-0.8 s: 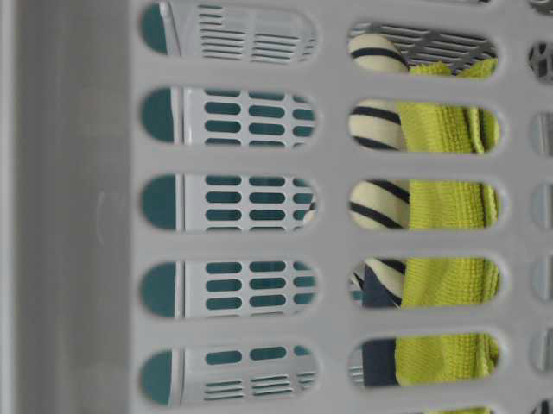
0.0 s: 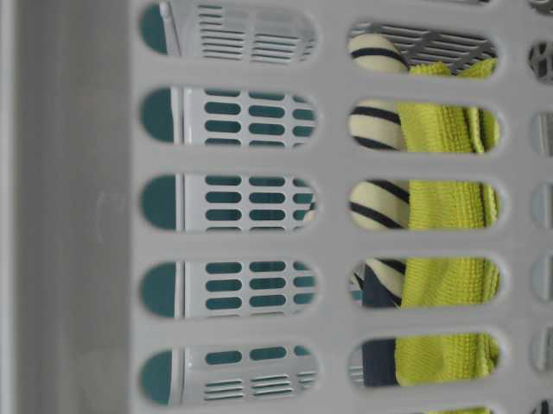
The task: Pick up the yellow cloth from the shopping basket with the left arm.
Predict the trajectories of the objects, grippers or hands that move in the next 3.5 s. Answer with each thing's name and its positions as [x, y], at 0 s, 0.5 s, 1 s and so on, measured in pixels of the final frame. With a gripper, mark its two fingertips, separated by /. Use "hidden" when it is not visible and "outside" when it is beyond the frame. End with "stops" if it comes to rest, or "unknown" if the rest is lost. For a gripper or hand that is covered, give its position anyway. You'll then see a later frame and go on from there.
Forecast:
yellow cloth: [449, 237] [449, 237] [449, 237] [451, 246] [403, 254] [376, 259] hidden hidden
black robot gripper: outside outside [327, 220]/[314, 237] [517, 216]/[510, 237] [447, 235]/[441, 250] [406, 246]/[402, 257] outside outside

